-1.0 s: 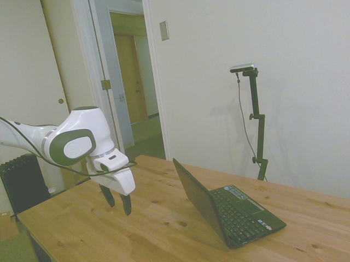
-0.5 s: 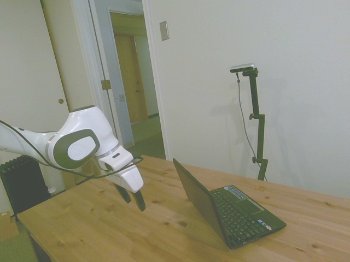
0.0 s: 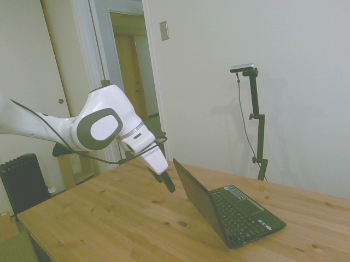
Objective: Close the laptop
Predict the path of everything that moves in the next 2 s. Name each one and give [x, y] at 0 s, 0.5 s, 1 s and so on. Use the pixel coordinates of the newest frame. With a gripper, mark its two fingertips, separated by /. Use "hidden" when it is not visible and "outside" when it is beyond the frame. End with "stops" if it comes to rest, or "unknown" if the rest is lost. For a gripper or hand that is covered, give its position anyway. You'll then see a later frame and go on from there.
gripper: [172, 188]/[162, 179] [181, 182]/[171, 173] [183, 180]/[176, 172] [185, 177]/[181, 173] [201, 175]/[201, 175]

